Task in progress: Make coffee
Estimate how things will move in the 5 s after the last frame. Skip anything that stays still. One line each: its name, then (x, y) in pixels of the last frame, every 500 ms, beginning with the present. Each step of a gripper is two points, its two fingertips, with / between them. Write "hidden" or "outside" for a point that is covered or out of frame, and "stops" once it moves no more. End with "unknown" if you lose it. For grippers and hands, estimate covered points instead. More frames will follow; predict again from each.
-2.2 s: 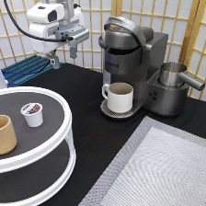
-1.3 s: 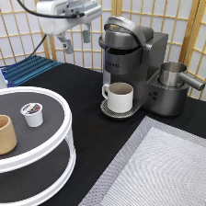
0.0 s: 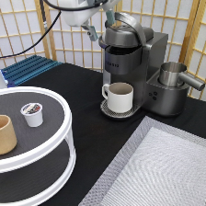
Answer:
grey coffee maker lid with handle: (125, 31) (126, 27) (127, 24) (128, 21) stops

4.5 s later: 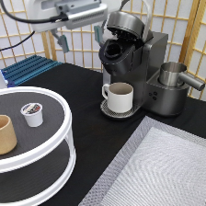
white coffee pod: (33, 115) (33, 115) (33, 115) (33, 115) (33, 115) (33, 115) (33, 115) (33, 115) (29, 114) (28, 112) (39, 98)
gripper: outside outside outside outside outside outside/(30, 3) (32, 2)/(29, 8) (33, 11)/(31, 18) (31, 17)/(29, 23) (30, 20)/(30, 20) (31, 12)/(31, 12)

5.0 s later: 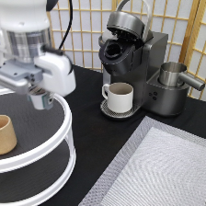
white coffee pod: (39, 98) (60, 82) (76, 66) (91, 49) (102, 35) (106, 38) (109, 41) (111, 45) (111, 48) stops
gripper: (31, 12)/(31, 12) (45, 7)/(45, 7) (65, 0)/(65, 0) outside outside outside outside outside (125, 3)/(125, 3) stops

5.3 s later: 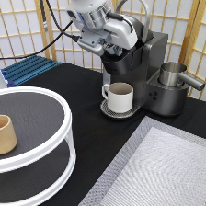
gripper: (128, 2)/(128, 2) (127, 2)/(127, 2) outside/(126, 5) outside outside outside outside outside outside outside/(122, 1) outside

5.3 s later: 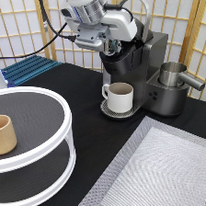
white coffee pod: (111, 47) (108, 36) (108, 36) (108, 38) (108, 41) (109, 43) (109, 46) (111, 47) (112, 49) stops
gripper: outside outside outside outside outside outside outside outside outside/(124, 1) outside outside

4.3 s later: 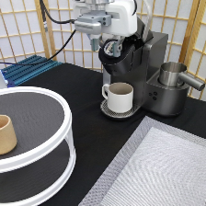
white coffee pod: (112, 49) (112, 49) (112, 49) (112, 49) (117, 50) hidden hidden hidden hidden hidden hidden
grey coffee maker lid with handle: (129, 20) (129, 20) (129, 20) (129, 20) (126, 27) (124, 33) (124, 33) (124, 33) (124, 37) (123, 41) (123, 39)
gripper: outside/(114, 1) outside outside outside outside outside outside outside outside outside outside

